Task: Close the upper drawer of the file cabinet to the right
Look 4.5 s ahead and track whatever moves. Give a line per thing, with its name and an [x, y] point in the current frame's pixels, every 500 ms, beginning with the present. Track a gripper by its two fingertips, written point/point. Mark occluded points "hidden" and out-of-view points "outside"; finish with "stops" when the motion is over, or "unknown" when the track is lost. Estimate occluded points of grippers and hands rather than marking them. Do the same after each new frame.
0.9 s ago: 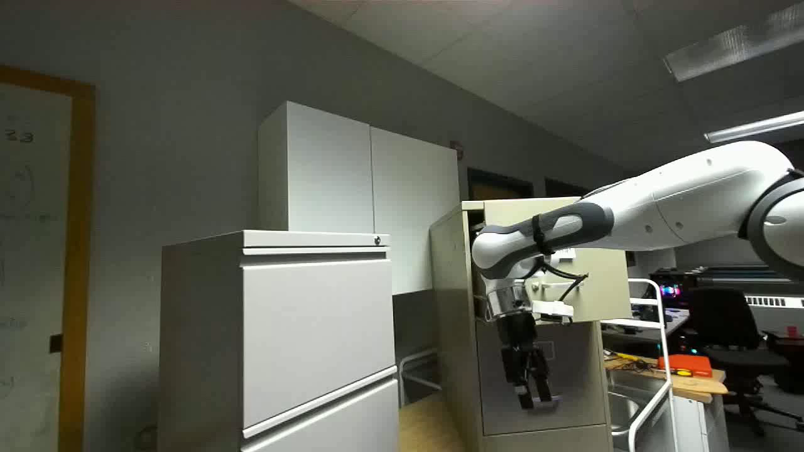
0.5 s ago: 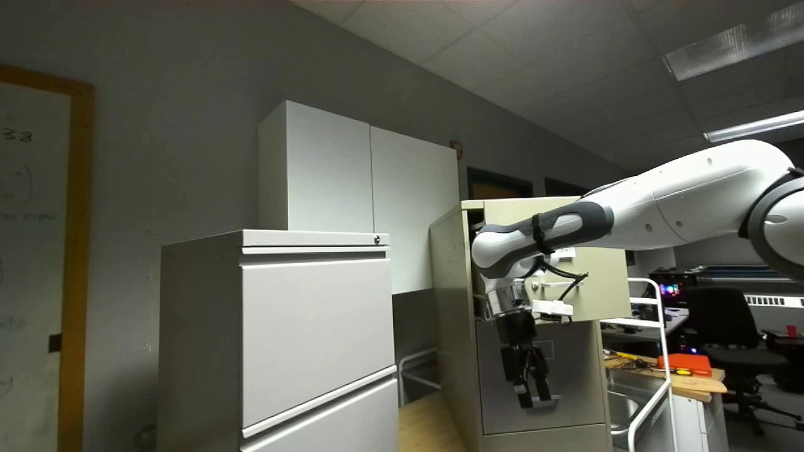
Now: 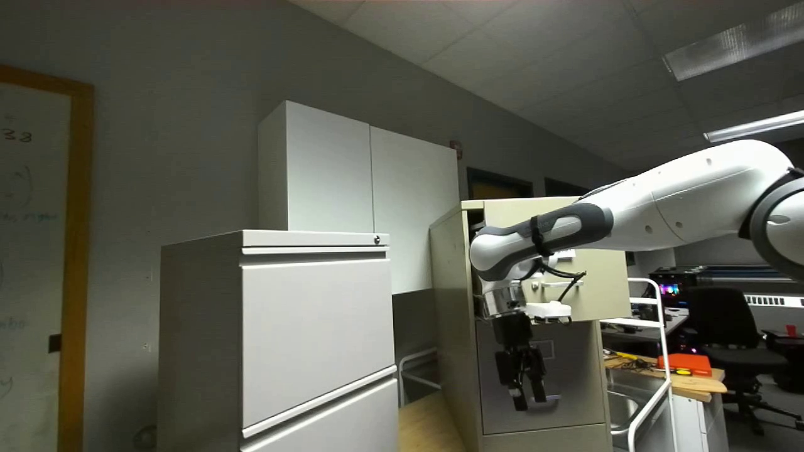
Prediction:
beige file cabinet drawer: [553, 261] [553, 261] [553, 261] [553, 261] [553, 261] [553, 261] [546, 261] [538, 261] [535, 261] [532, 261]
gripper: [541, 402]/[522, 410] [514, 383]/[505, 388] [511, 342]/[510, 342] [524, 302]/[524, 302] [521, 275]/[521, 275] [519, 264]/[519, 264] [515, 264]/[515, 264] [505, 264]/[505, 264] [500, 265]/[500, 265] [496, 267]/[495, 267]

